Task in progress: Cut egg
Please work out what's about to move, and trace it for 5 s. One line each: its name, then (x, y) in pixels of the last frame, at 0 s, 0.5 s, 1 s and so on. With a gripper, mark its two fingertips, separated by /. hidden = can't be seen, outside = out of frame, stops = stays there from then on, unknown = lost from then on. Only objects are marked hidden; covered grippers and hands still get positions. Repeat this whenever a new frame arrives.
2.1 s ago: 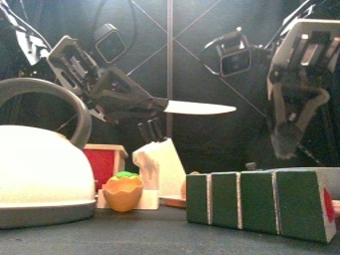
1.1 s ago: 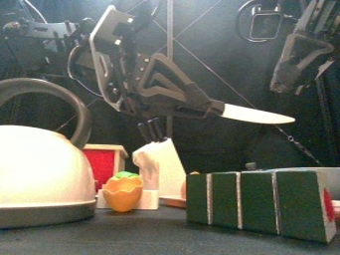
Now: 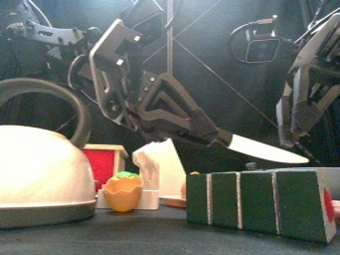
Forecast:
toy knife with white blade: (249, 145) (250, 143) (250, 140) (249, 144) (249, 152) (250, 161) stops
left gripper: (218, 136)/(211, 143) (219, 133)/(212, 140) (219, 131)/(212, 138) (215, 140)/(208, 146) (211, 156)/(203, 161) (211, 166)/(203, 170) stops
right gripper: (299, 136)/(285, 146) (307, 147)/(287, 153) (303, 159)/(292, 164) (299, 162)/(294, 162) (301, 164)/(295, 163) (304, 171)/(298, 170) stops

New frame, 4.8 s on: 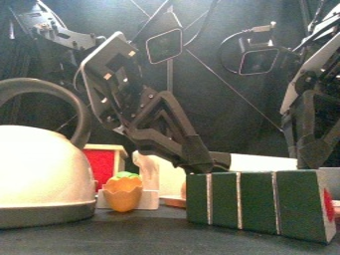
toy knife with white blade: (251, 163) (251, 163) (251, 164) (251, 165) (247, 166) (245, 167) (244, 167) (245, 168) (245, 170) (242, 181) (237, 182)
left gripper: (212, 168)/(203, 172) (212, 168)/(203, 173) (212, 168)/(204, 173) (213, 169)/(205, 174) (210, 171)/(201, 175) (208, 171)/(200, 175) (207, 171)/(199, 176) (208, 171)/(200, 176) (208, 171)/(200, 176) (205, 180)/(197, 185) (200, 181)/(192, 185)
right gripper: (306, 173)/(299, 172) (307, 174)/(300, 172) (306, 175)/(299, 174) (305, 176)/(298, 175) (297, 178)/(291, 176) (295, 178)/(288, 177) (294, 179)/(287, 177) (294, 181)/(287, 179) (293, 186)/(287, 184) (291, 194)/(284, 192) (286, 191)/(280, 189)

